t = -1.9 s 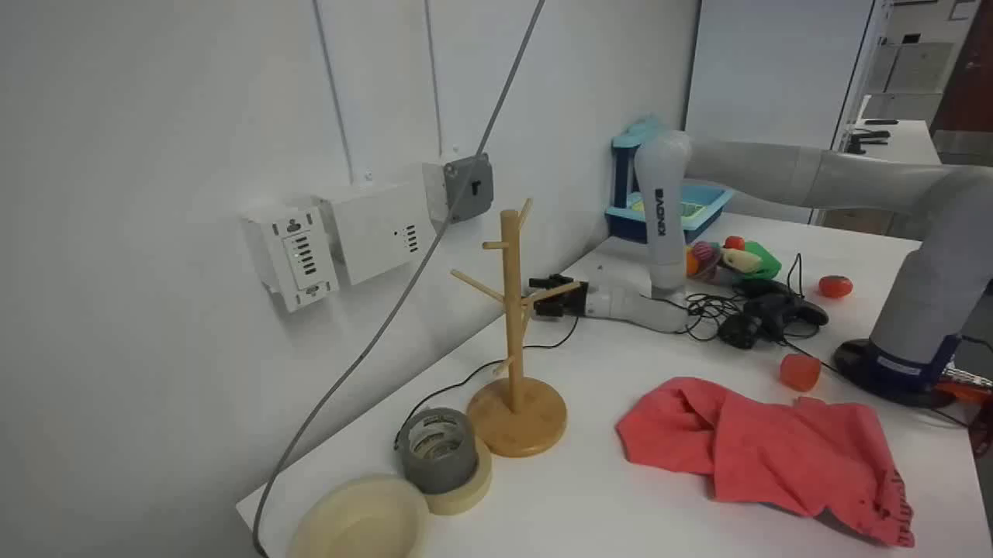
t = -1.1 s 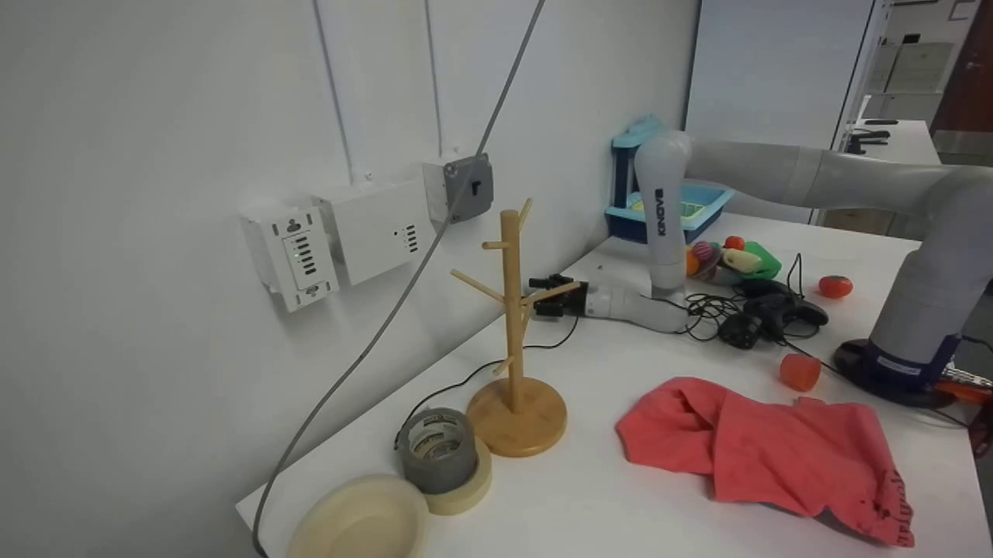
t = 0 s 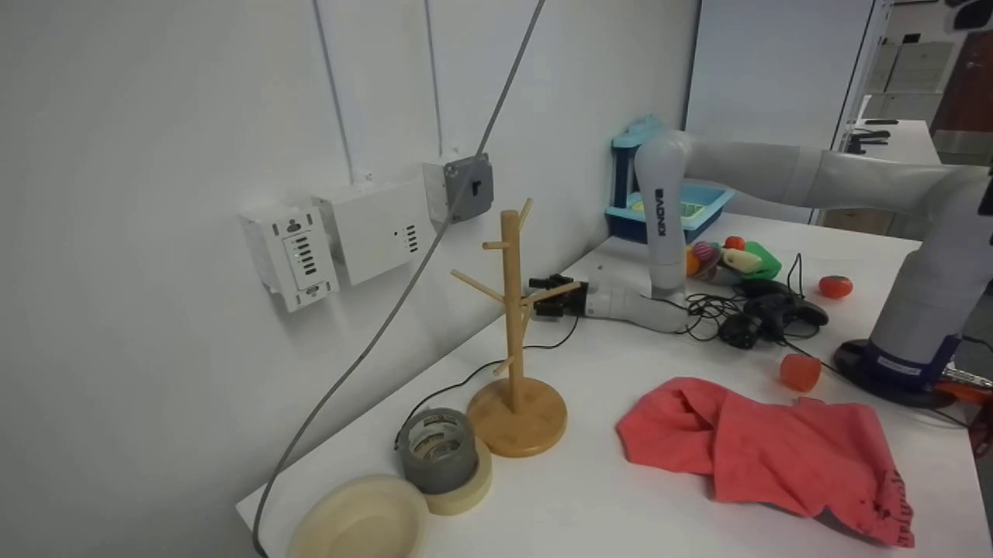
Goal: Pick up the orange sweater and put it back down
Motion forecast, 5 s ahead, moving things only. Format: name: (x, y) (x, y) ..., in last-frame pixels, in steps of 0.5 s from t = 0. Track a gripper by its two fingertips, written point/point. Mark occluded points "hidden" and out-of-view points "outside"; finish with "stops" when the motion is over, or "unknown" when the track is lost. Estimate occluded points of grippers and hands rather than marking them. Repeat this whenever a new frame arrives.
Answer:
gripper: outside (940, 273)/(916, 296) (930, 325)/(878, 339) (928, 368)/(864, 374) (927, 370)/(862, 376) (949, 405)/(876, 408) (944, 437)/(865, 431) (920, 430)/(842, 411) (899, 433)/(833, 412) (898, 437)/(828, 414) (894, 450)/(836, 431)

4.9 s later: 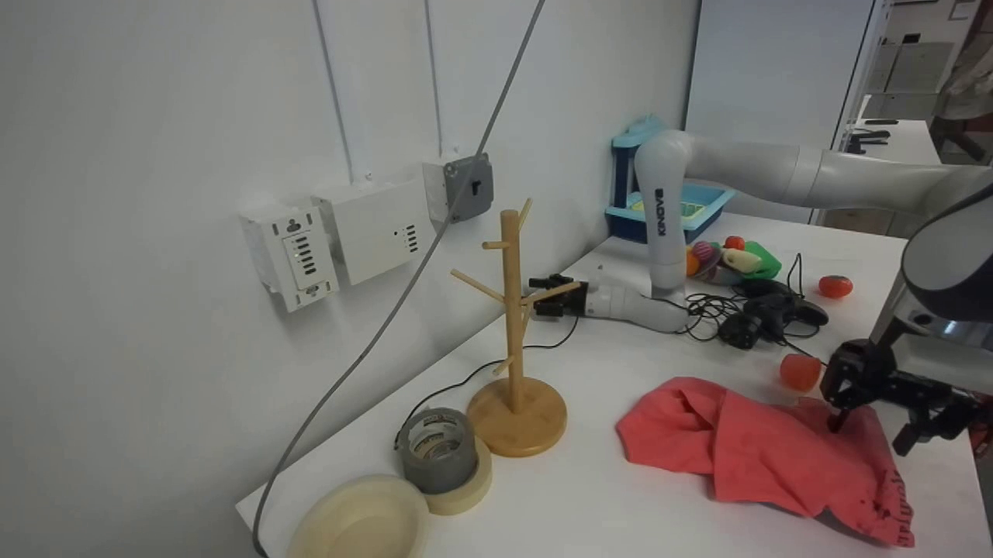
orange sweater: (776, 454) (776, 454) (774, 456) (761, 460) (757, 459) (751, 462) (754, 496) (756, 507) stops
gripper: (899, 450)/(835, 430) (865, 442)/(848, 437) (853, 442)/(849, 441) (816, 448)/(813, 448) (780, 425)/(778, 426) (778, 459)/(776, 461) outside outside (924, 552)/outside (907, 514)/outside (891, 508)/outside

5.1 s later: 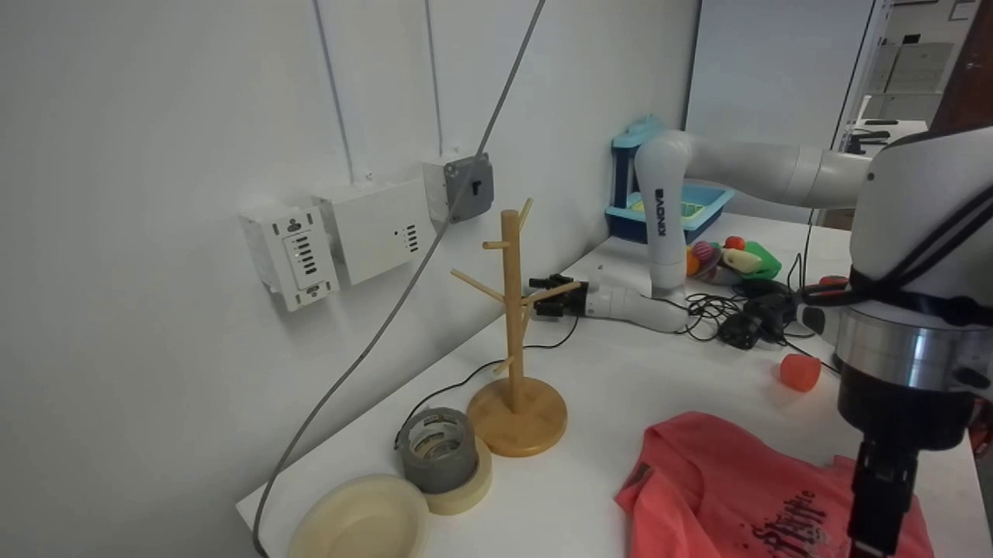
gripper: (880, 500)/outside (785, 448)/(760, 498) (731, 457)/(700, 502) (691, 473)/(657, 517) (669, 492)/(643, 526) (653, 505)/(646, 514) (635, 508)/(633, 511) (629, 534)/(620, 549) (640, 526)/outside (662, 539)/outside (708, 517)/outside

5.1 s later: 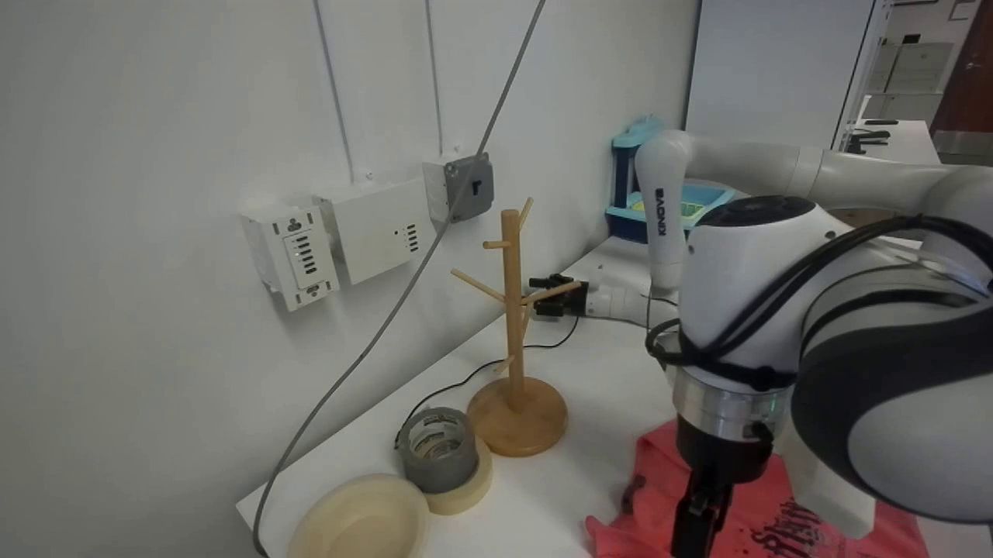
orange sweater: (751, 512) (751, 512) (751, 512) (751, 512) (751, 512) (748, 508) (745, 507) (749, 514) (756, 498) (772, 459) (788, 387)
gripper: (718, 501)/outside (715, 443)/(691, 497) (698, 443)/(673, 495) (679, 462)/(654, 514) (669, 478)/(644, 530) (655, 486)/(639, 517) (648, 491)/(647, 493) (683, 462)/(682, 463) (734, 402)/(733, 404) (783, 316)/(782, 317) (854, 190)/(854, 191)

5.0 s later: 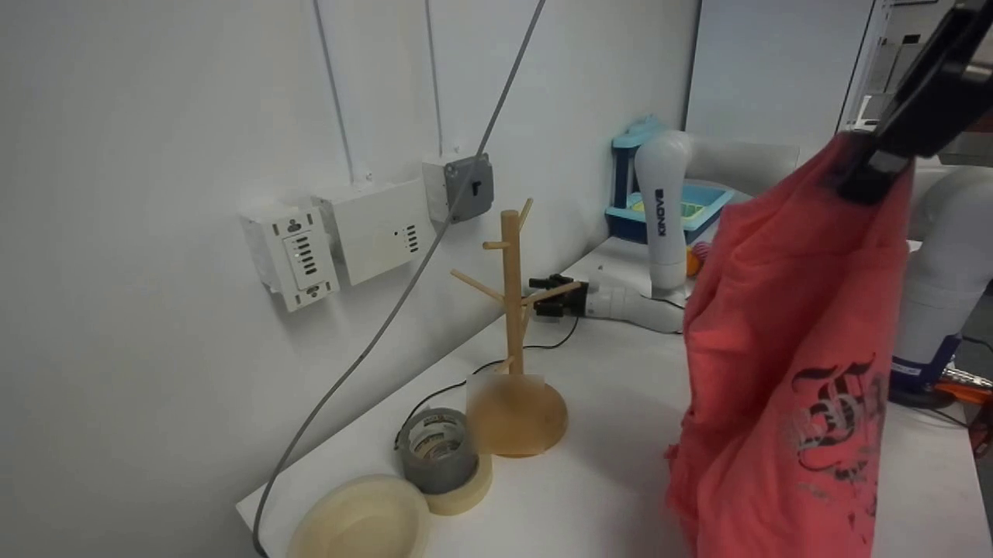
orange sweater: (788, 387) (800, 361) (811, 335) (824, 313) (857, 353) (889, 392) (897, 425) (840, 437) (783, 449) (744, 461) (740, 468)
gripper: (854, 190)/(854, 191) (868, 21)/(867, 22) outside outside outside outside outside (775, 267)/(774, 268) (683, 270)/(682, 271) (658, 258)/(647, 264) (667, 260)/(626, 280)

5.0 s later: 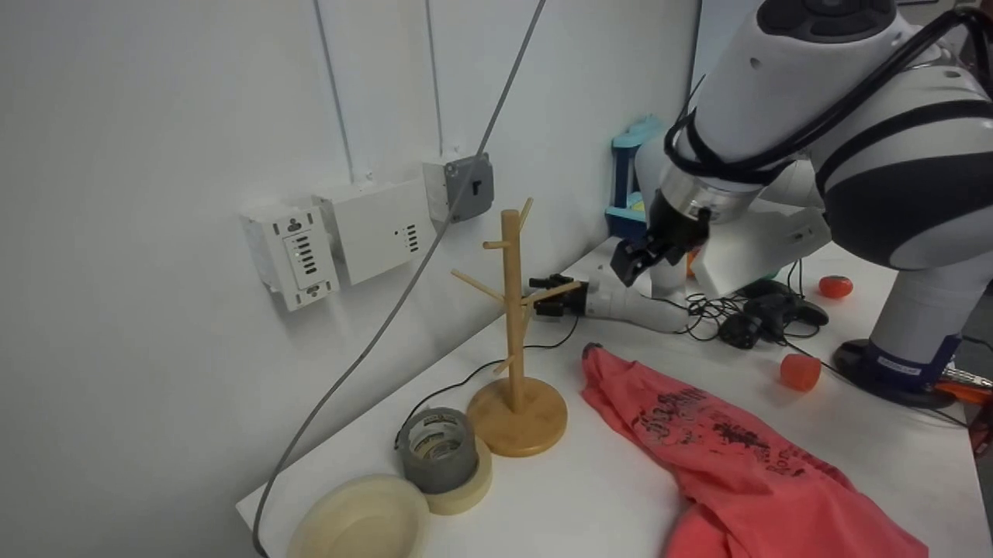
gripper: (667, 260)/(626, 280) (688, 296)/(636, 323) (783, 409)/(731, 445) (783, 474)/(730, 512) (737, 510)/(679, 533) (707, 519)/(639, 524) outside outside outside outside outside

